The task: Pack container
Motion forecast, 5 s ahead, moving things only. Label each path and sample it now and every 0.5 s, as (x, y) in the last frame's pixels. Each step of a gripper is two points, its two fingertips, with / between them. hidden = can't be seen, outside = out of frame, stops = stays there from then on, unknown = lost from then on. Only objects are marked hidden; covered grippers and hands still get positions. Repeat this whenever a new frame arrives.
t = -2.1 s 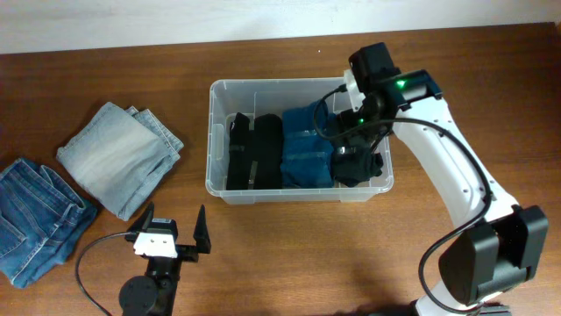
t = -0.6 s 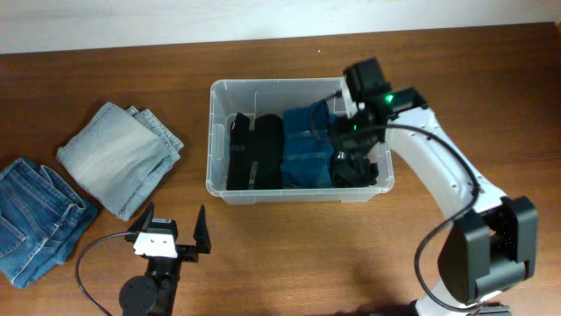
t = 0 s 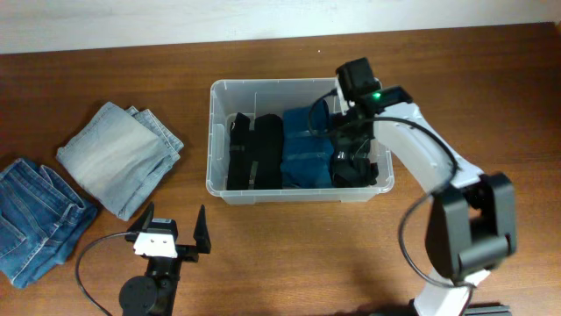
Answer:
robot's left gripper: (154, 203)/(202, 206) (154, 203)/(202, 206) (154, 203)/(202, 206) (154, 203)/(202, 206) (154, 203)/(202, 206) (146, 209)/(196, 212) (97, 174)/(159, 172) (118, 135)/(155, 145) (122, 132)/(154, 146) (140, 164)/(170, 183) (140, 161)/(171, 183)
robot's right gripper: (348, 130)/(352, 129) (349, 120)/(358, 117) (425, 98)/(471, 102) (458, 107)/(508, 118) stops

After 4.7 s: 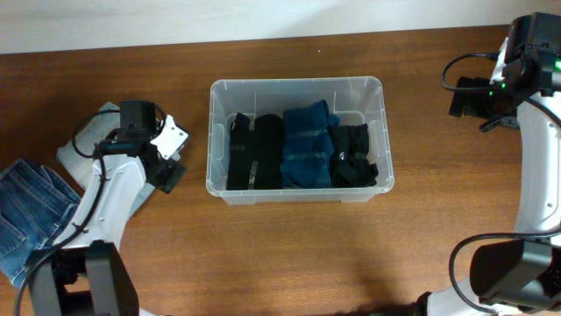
folded light blue jeans: (120, 158) (120, 158) (116, 157) (113, 156) (108, 150) (107, 137) (128, 101) (176, 81) (273, 72) (290, 80) (306, 88)
robot's left gripper: (139, 156)/(171, 177) (140, 164)/(170, 186) (135, 162)/(160, 180) (136, 171)/(149, 179) (139, 173)/(142, 174) (124, 148)/(128, 150) (112, 108)/(117, 111) (154, 47)/(159, 51) (274, 61)/(277, 66) (303, 76)/(307, 81) (325, 87)/(328, 92)

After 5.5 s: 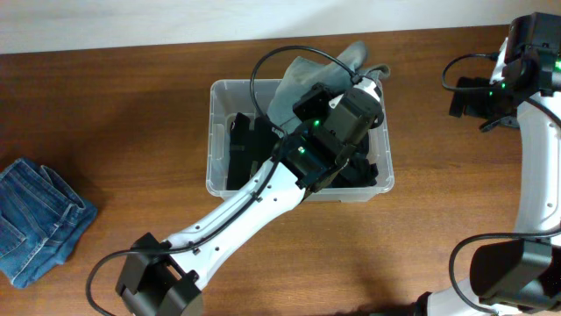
folded light blue jeans: (323, 96) (320, 100) (328, 115) (333, 136) (333, 145) stops
robot's left gripper: (318, 85)/(321, 89) (316, 87)/(320, 91) (329, 113)/(331, 118) (338, 142)/(347, 183) (358, 135)/(366, 168) (380, 125)/(383, 130) (359, 114)/(359, 114) (358, 150)/(358, 150) (371, 124)/(371, 124) (362, 109)/(362, 109) (352, 123)/(352, 123)

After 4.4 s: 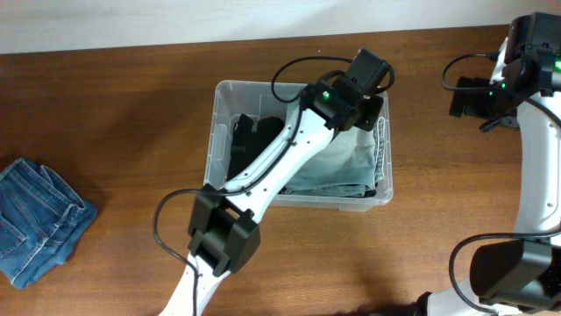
robot's left gripper: (364, 106)/(364, 106) (354, 122)/(354, 122) (346, 135)/(346, 135) (347, 169)/(347, 169) (344, 148)/(344, 148) (152, 93)/(152, 93) (13, 148)/(13, 148) outside outside/(14, 240) outside/(15, 231) outside/(19, 231)

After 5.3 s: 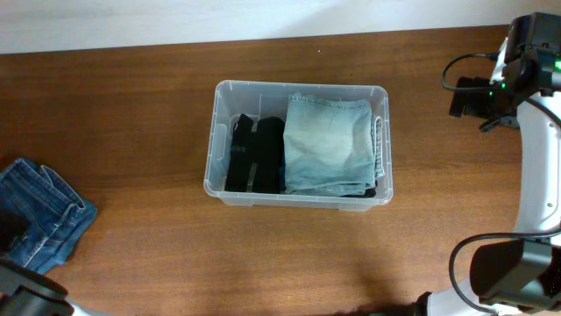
folded dark blue jeans: (37, 221) (53, 203) (71, 188) (75, 181) (78, 174) (82, 153) (107, 94) (223, 47) (298, 82) (289, 117) (278, 127)
robot's left gripper: outside/(25, 228) (23, 238)/(46, 203) (45, 222)/(68, 190) (56, 216)/(67, 198) (67, 200)/(68, 197) (56, 163)/(58, 159) (79, 88)/(83, 84) (202, 31)/(207, 30) (279, 78)/(285, 77) (274, 106)/(279, 105) (249, 130)/(254, 129)

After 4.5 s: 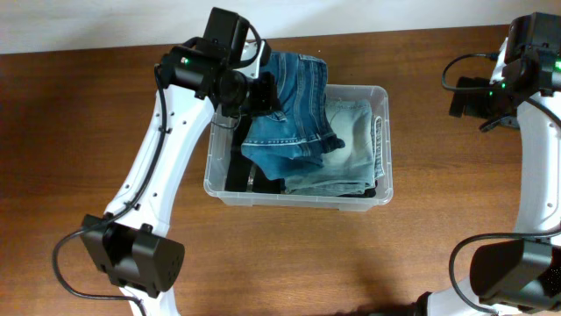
folded dark blue jeans: (289, 117) (278, 127) (266, 138) stops
robot's left gripper: (274, 106)/(279, 105) (249, 130)/(254, 129) (212, 128)/(254, 131) (251, 80)/(251, 80) (278, 102)/(278, 102) (283, 98)/(283, 98) (297, 134)/(297, 134) (296, 136)/(296, 136) (213, 102)/(267, 102) (194, 126)/(249, 127) (151, 133)/(214, 132)

